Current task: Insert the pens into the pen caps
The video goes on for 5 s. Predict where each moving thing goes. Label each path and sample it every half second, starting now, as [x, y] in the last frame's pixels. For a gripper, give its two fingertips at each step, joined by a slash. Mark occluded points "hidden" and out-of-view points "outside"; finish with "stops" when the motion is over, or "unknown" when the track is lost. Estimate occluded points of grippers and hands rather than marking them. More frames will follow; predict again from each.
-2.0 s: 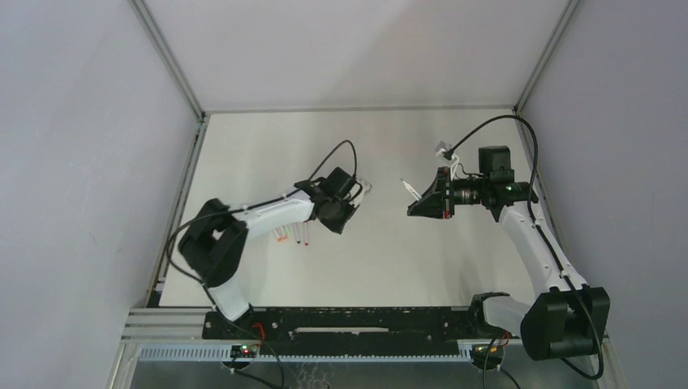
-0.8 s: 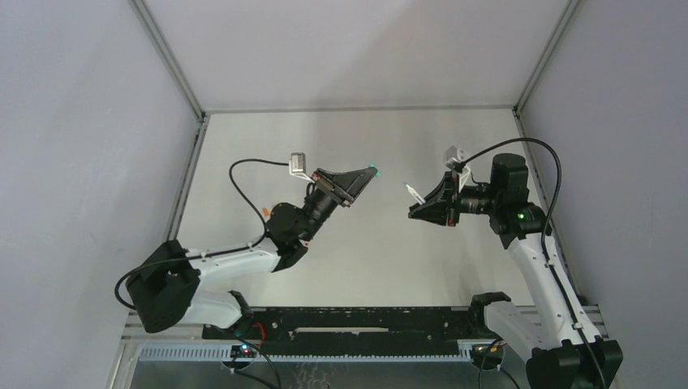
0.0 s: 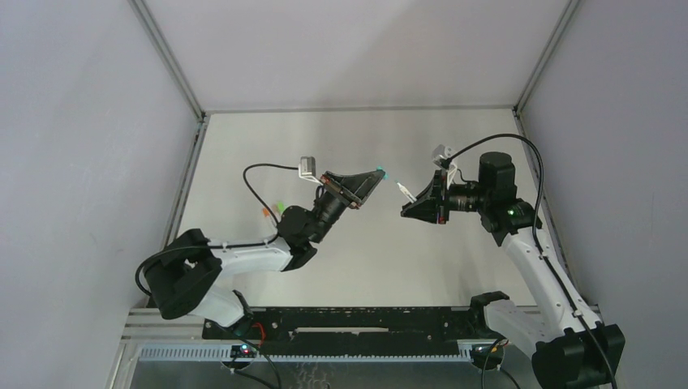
teal pen cap: [383, 173] [386, 173] [388, 173] [390, 176] [391, 177] [399, 177] [400, 180] [401, 183] [401, 188] [401, 192] [401, 196]
robot's left gripper: [381, 172]/[381, 172] [384, 173]/[384, 173] [386, 173]/[386, 173] [388, 175]/[388, 175] [391, 178]/[391, 178] [398, 178]/[398, 178] [401, 179]/[401, 179] [405, 186]/[406, 187] [398, 193]/[401, 198] [362, 187]/[371, 207] [380, 182]/[389, 193]
robot's right gripper: [402, 211]/[403, 209] [400, 212]/[401, 210] [400, 212]/[401, 210] [400, 211]/[401, 209] [400, 211]/[401, 209] [402, 212]/[402, 210] [404, 213]/[404, 211] [404, 216]/[404, 214] [405, 217]/[405, 214] [407, 224]/[406, 221] [407, 226]/[406, 223]

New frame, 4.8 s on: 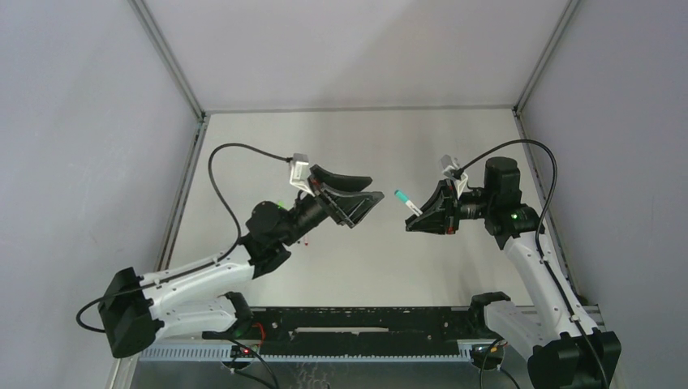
white pen with teal tip: [416, 211] [416, 211] [416, 211] [417, 209] [420, 212] [427, 213] [426, 221] [428, 226] stops
teal pen cap: [401, 196] [402, 197] [402, 197] [404, 195] [406, 197] [416, 195] [417, 202] [420, 208] stops
robot's left gripper: [371, 180]/[381, 194] [394, 186]/[401, 194] [400, 189]/[404, 192] [406, 190]/[406, 190] [409, 194]/[409, 194] [420, 195]/[420, 195] [420, 205]/[420, 205] [424, 204]/[425, 204] [420, 211]/[420, 211] [420, 210]/[420, 210] [425, 219]/[426, 219]
robot's right gripper: [407, 226]/[406, 223] [407, 226]/[406, 223] [407, 226]/[406, 223] [407, 224]/[406, 221] [409, 226]/[409, 224] [413, 223]/[415, 220] [414, 235]/[414, 233] [414, 231]/[416, 229] [415, 236]/[415, 234] [414, 231]/[415, 228] [418, 239]/[419, 238]

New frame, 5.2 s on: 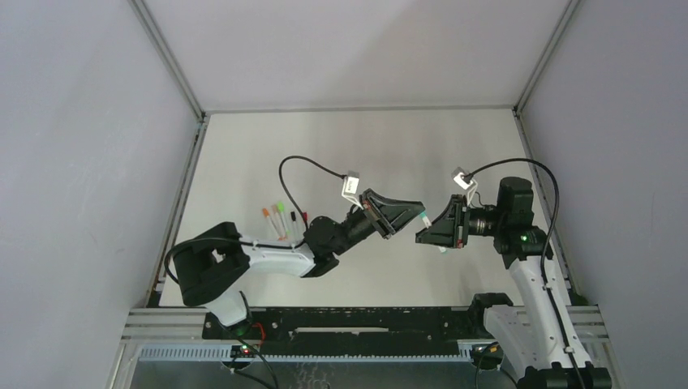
white pen with teal tip: [432, 230] [432, 242] [431, 247] [431, 243] [424, 230] [414, 217] [368, 213] [343, 219] [324, 225] [310, 232] [310, 232]
teal pen cap: [421, 212] [422, 223] [421, 228] [422, 225] [415, 214] [404, 201] [358, 195] [335, 203] [320, 210] [310, 216] [310, 216]
robot's left gripper: [424, 215]/[424, 215] [425, 223]/[425, 223] [423, 232]/[423, 232] [426, 226]/[426, 226] [414, 236]/[419, 243] [364, 243]/[375, 258] [312, 225]/[332, 235] [295, 228]/[315, 235] [297, 230]/[318, 236] [304, 232]/[325, 241] [273, 181]/[299, 184]
robot's right gripper: [416, 234]/[417, 232] [415, 239]/[416, 236] [415, 249]/[416, 247] [414, 242]/[414, 240] [407, 240]/[408, 237] [399, 221]/[400, 217] [356, 217]/[358, 216] [325, 225]/[328, 225] [318, 226]/[325, 226] [329, 206]/[340, 198] [441, 153]/[470, 133]

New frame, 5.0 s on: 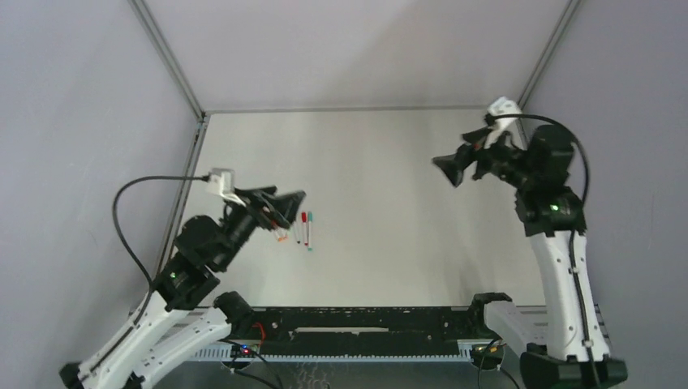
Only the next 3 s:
robot's left gripper: [279, 187]/[305, 191] [220, 140]/[253, 144] [212, 153]/[247, 160] [215, 158]/[249, 167] [225, 165]/[258, 175] stops
robot's right gripper: [433, 157]/[460, 136] [486, 114]/[532, 97] [490, 108]/[535, 95] [489, 111]/[534, 98] [485, 113]/[529, 102] stops

